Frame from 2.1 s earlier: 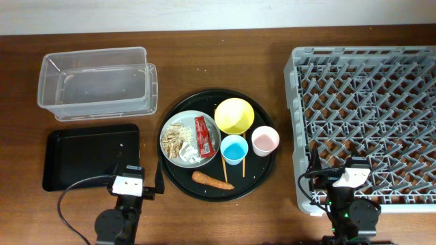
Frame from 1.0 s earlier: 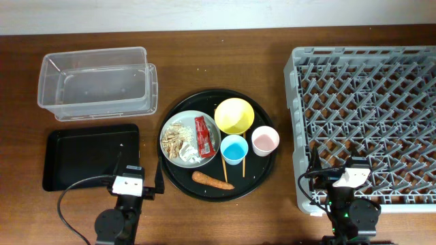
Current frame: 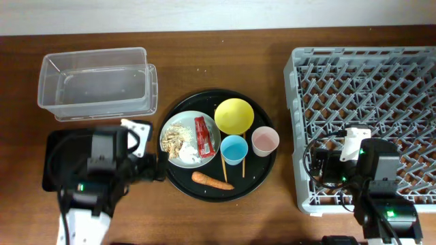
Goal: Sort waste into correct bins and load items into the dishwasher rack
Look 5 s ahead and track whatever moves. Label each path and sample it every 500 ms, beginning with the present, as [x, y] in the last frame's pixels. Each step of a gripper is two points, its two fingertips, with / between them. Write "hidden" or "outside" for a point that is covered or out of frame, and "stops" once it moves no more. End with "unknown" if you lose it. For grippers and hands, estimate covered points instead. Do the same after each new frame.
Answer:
crumpled white napkin: [189, 154] hidden hidden hidden hidden hidden [135, 93] stops
robot's left gripper: [131, 151]/[166, 157] [166, 135]/[196, 145] [187, 149]/[194, 152] [160, 101]/[160, 101] [114, 80]/[129, 79] [198, 132]/[216, 132] [198, 142]/[216, 141] [204, 144]/[208, 144] [144, 82]/[144, 82] [120, 86]/[134, 80] [213, 145]/[227, 149]
robot's right gripper: [313, 149]/[349, 151] [309, 149]/[345, 150] [308, 151]/[343, 152] [308, 151]/[343, 152] [308, 151]/[343, 152] [308, 151]/[343, 153] [308, 151]/[343, 153] [308, 151]/[343, 153] [308, 152]/[343, 153] [309, 151]/[343, 153] [350, 162]/[384, 184]

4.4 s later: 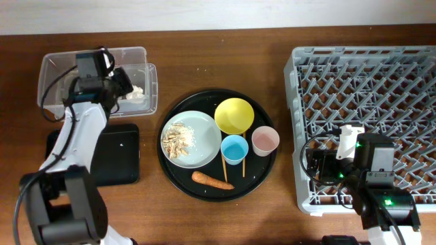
blue cup: [234, 149] [232, 153] [231, 157] [227, 108] [250, 114] [255, 115] [280, 111] [342, 105] [402, 146] [422, 162] [417, 167]
robot's left gripper: [112, 81]/[125, 76] [207, 139]/[221, 142] [222, 155]/[222, 155] [210, 98]/[210, 98] [245, 113]/[245, 113] [247, 114]/[247, 114] [180, 97]/[195, 99] [136, 99]/[155, 99] stops
robot's right gripper: [308, 152]/[342, 153] [350, 162]/[384, 183] [349, 163]/[382, 184] [296, 130]/[312, 114] [255, 133]/[259, 104] [244, 131]/[246, 110] [244, 124]/[251, 112] [314, 118]/[336, 119] [405, 141]/[427, 154] [418, 154]/outside [408, 151]/outside

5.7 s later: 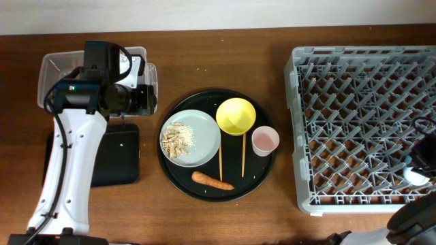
pink cup: [265, 141] [265, 141] [265, 141] [265, 141] [265, 141] [265, 141] [265, 141] [265, 141] [262, 144] [252, 133] [231, 82]
robot's left gripper: [135, 101]/[155, 101] [135, 102]/[155, 101] [135, 102]/[155, 101] [135, 102]/[155, 102] [135, 105]/[155, 104] [135, 105]/[155, 105] [131, 106]/[155, 106] [161, 97]/[184, 100] [244, 124]/[262, 133] [242, 131]/[242, 131] [222, 78]/[222, 78]
robot's right gripper: [410, 166]/[412, 169] [415, 170]/[417, 172] [419, 171]/[422, 173] [431, 161]/[433, 163] outside [435, 155]/outside [369, 107]/[377, 111] [298, 116]/[329, 115] [325, 118]/[359, 125] [325, 119]/[359, 125] [265, 108]/[279, 93]

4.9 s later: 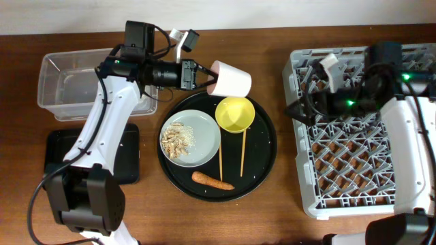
pink cup: [229, 80] [236, 85] [240, 89] [258, 95] [378, 107] [392, 134] hidden hidden hidden hidden [389, 149]
robot's left gripper: [219, 77]/[219, 77] [233, 84]/[233, 84] [233, 85]/[233, 85] [215, 89]/[220, 88] [126, 102]/[138, 99] [126, 102]/[138, 100] [126, 103]/[138, 100] [125, 103]/[137, 100] [125, 103]/[137, 100] [118, 105]/[144, 98] [103, 106]/[134, 99]
robot's right gripper: [284, 111]/[303, 102] [245, 103]/[251, 83] [243, 101]/[247, 85] [249, 106]/[257, 96] [390, 110]/[405, 120] [400, 140]/[415, 150] [383, 115]/[398, 125] [309, 132]/[309, 132] [297, 128]/[297, 128] [260, 92]/[275, 89] [250, 111]/[255, 110]

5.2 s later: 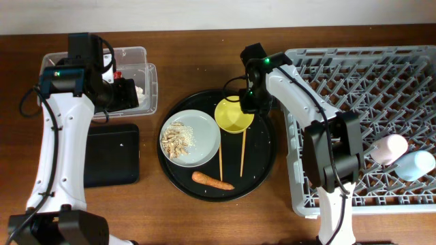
yellow bowl: [234, 114] [236, 116] [370, 72] hidden hidden hidden [392, 93] stops
wooden chopstick: [244, 140] [244, 140] [244, 140] [244, 140] [244, 140] [244, 140] [244, 140] [244, 140] [247, 141] [281, 125] hidden
robot's right gripper: [250, 111]/[252, 111] [254, 115]/[255, 115] [409, 69]/[409, 69] outside [435, 92]/[435, 93] [387, 99]/[395, 101] [287, 97]/[305, 99] [234, 143]/[251, 143] [246, 146]/[250, 146] [265, 126]/[265, 126] [305, 146]/[314, 145]

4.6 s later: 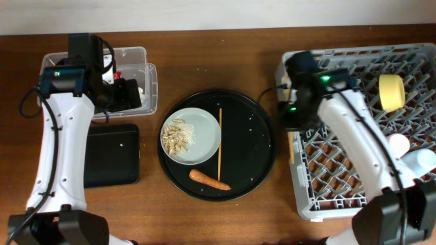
wooden chopstick: [220, 144] [220, 144] [220, 144] [222, 145] [250, 139] [296, 129] [305, 144] [305, 148] stops
robot's left gripper: [101, 107]/[136, 99] [101, 107]/[136, 100] [101, 107]/[137, 100] [101, 107]/[137, 100] [101, 107]/[137, 100] [101, 107]/[137, 100] [102, 109]/[138, 101] [160, 131]/[194, 118] [197, 185]/[225, 169] [205, 186]/[217, 178] [205, 182]/[218, 174]
robot's right gripper: [288, 127]/[288, 127] [306, 147]/[315, 146] [227, 147]/[241, 145] [219, 157]/[233, 156] [228, 159]/[228, 159] [300, 132]/[301, 132] [306, 146]/[316, 145] [307, 134]/[338, 137] stops

